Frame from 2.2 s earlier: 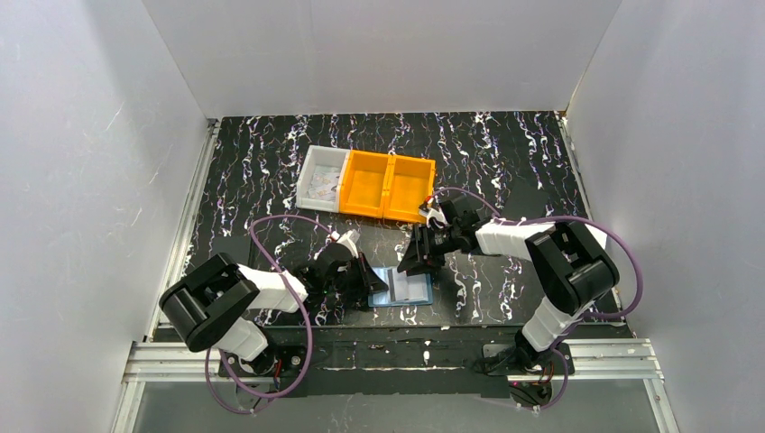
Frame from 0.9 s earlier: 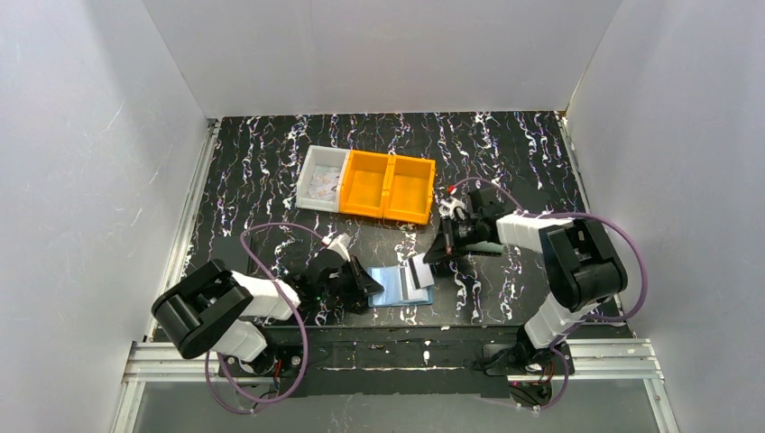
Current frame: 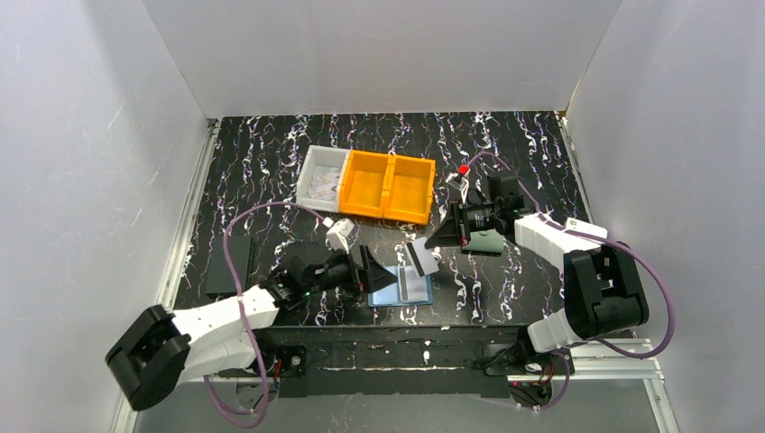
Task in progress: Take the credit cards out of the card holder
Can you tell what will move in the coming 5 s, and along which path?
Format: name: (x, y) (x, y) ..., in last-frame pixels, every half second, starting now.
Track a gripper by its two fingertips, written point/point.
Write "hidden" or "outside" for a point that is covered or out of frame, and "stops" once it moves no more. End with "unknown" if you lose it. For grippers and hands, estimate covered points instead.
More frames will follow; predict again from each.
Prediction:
left gripper: (397, 278)/(393, 282) (414, 260)/(413, 266) (411, 259)/(410, 266) (406, 259)/(406, 266) (406, 258)/(408, 264) (406, 254)/(410, 260) (404, 253)/(409, 259) (399, 259)/(404, 268) (396, 269)/(399, 282) (408, 267)/(408, 272) (416, 250)/(413, 253)
right gripper: (424, 244)/(427, 248) (424, 244)/(427, 248) (425, 242)/(428, 246) (425, 239)/(429, 244) (418, 244)/(422, 248) (410, 250)/(415, 255) (410, 252)/(414, 256) (412, 253)/(415, 256) (415, 254)/(419, 257) stops

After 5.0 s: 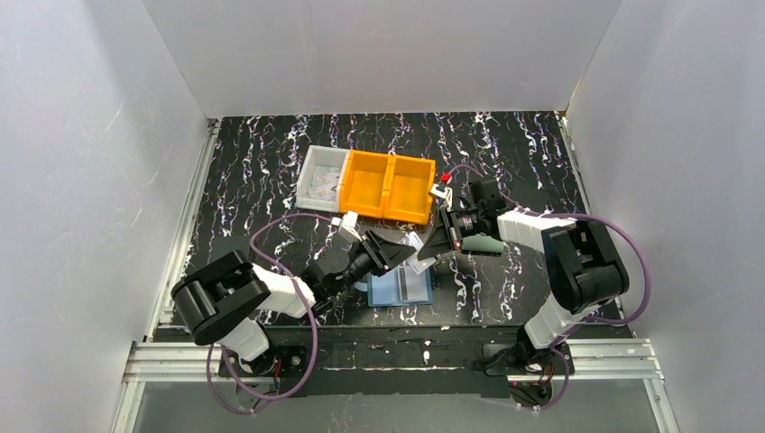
silver credit card with black stripe: (417, 252) (396, 239) (341, 210) (319, 196) (320, 195) stops
left gripper: (416, 249)/(414, 252) (396, 235)/(394, 240) (338, 210)/(339, 213) (315, 190)/(319, 192) (318, 185)/(322, 187) (317, 186)/(322, 187) (317, 187)/(323, 188) (317, 186)/(325, 187) (323, 194)/(331, 196) (345, 231)/(348, 235) (367, 268)/(364, 273)
right gripper: (417, 256)/(421, 261) (422, 247)/(425, 253) (427, 243)/(431, 248) (432, 239)/(435, 244) (433, 238)/(436, 243) (433, 238)/(437, 243) (434, 237)/(438, 242) (434, 237)/(438, 242) (438, 235)/(440, 243) (452, 234)/(450, 250) (467, 232)/(460, 258)

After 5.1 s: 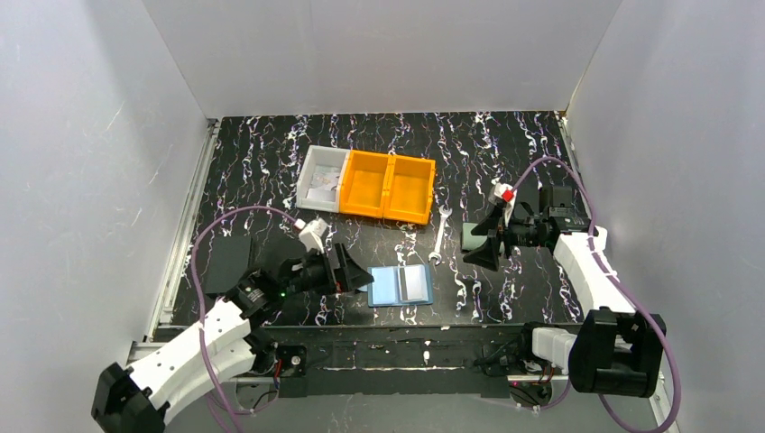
left gripper: (373, 278)/(368, 283) (391, 284)/(388, 290) (402, 288)/(399, 295) (411, 287)/(407, 294) (417, 283)/(414, 290) (421, 282)/(416, 290) (422, 280)/(417, 288) (416, 280)/(411, 286) stops
right gripper: (471, 232)/(463, 260) (473, 232)/(464, 261) (473, 233)/(464, 261) (473, 236)/(465, 261) (473, 238)/(462, 258) (459, 245)/(450, 262) (442, 253)/(436, 263) (431, 259)/(431, 265) (421, 267)/(427, 270) (417, 271)/(423, 273) (416, 273)/(422, 275)

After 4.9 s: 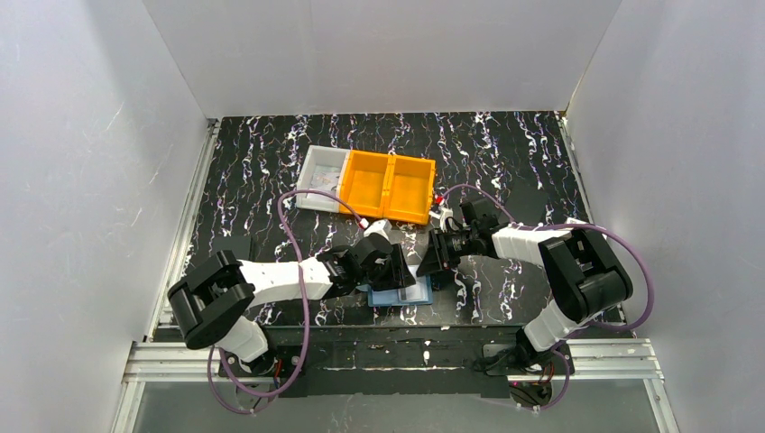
silver credit card with black stripe: (412, 283) (412, 283) (412, 283) (412, 283) (412, 283) (414, 282) (408, 283) (399, 286) (391, 286) (389, 284) (399, 279)
left gripper: (416, 281)/(410, 287) (415, 283)/(409, 289) (409, 284)/(404, 290) (408, 283)/(403, 287) (407, 282)/(403, 287) (405, 285)/(402, 289) (399, 287)/(396, 290) (389, 290)/(387, 294) (382, 290)/(380, 293) (382, 285)/(379, 289) (389, 280)/(388, 284)

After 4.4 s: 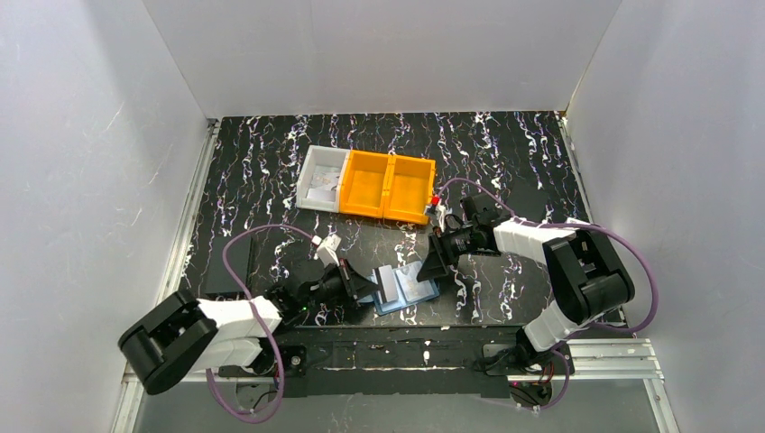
silver credit card with black stripe: (387, 285) (397, 280) (410, 281) (415, 279) (427, 254) (437, 225) (440, 243) (438, 248) (436, 250) (414, 263) (401, 275)
left gripper: (380, 286)/(378, 289) (388, 281)/(386, 285) (399, 282)/(398, 286) (402, 279)/(398, 284) (385, 264)/(371, 278) (399, 229)/(397, 255) (419, 224)/(417, 249) (429, 236)/(425, 251) (432, 242)/(427, 249) (412, 253)/(409, 258) (402, 266)/(399, 271)
right gripper: (416, 279)/(423, 280) (414, 284)/(420, 287) (413, 277)/(417, 281) (415, 272)/(419, 276) (427, 249)/(429, 253) (440, 221)/(442, 226) (442, 245)/(445, 248) (441, 250)/(443, 254) (439, 250)/(447, 264) (437, 239)/(444, 274) (430, 241)/(434, 279)

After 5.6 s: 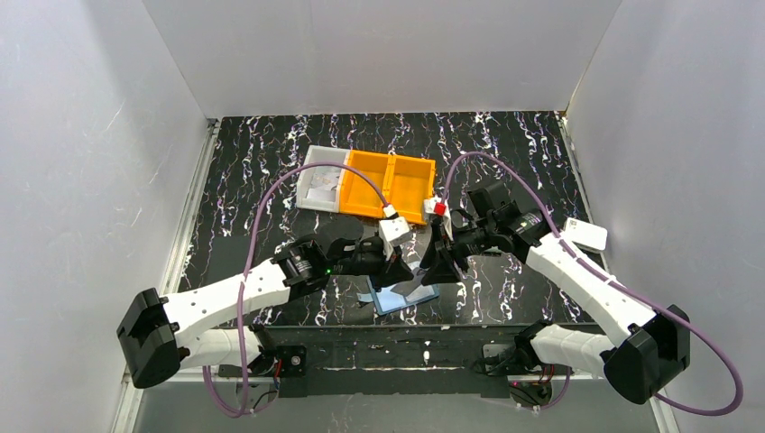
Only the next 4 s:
silver credit card with black stripe: (410, 281) (413, 283) (409, 281) (410, 280) (406, 271) (372, 239) (323, 198) (319, 189) (318, 191)
left gripper: (414, 275)/(410, 280) (415, 279)/(411, 286) (384, 254)/(397, 285) (397, 262)/(404, 285) (397, 265)/(398, 276) (369, 238)/(366, 242) (323, 188)/(319, 191) (315, 174)/(309, 176) (317, 178)/(311, 180)
right gripper: (420, 267)/(421, 283) (418, 274)/(419, 278) (415, 271)/(418, 275) (416, 268)/(418, 272) (417, 262)/(419, 275) (427, 250)/(427, 276) (445, 244)/(440, 271) stops

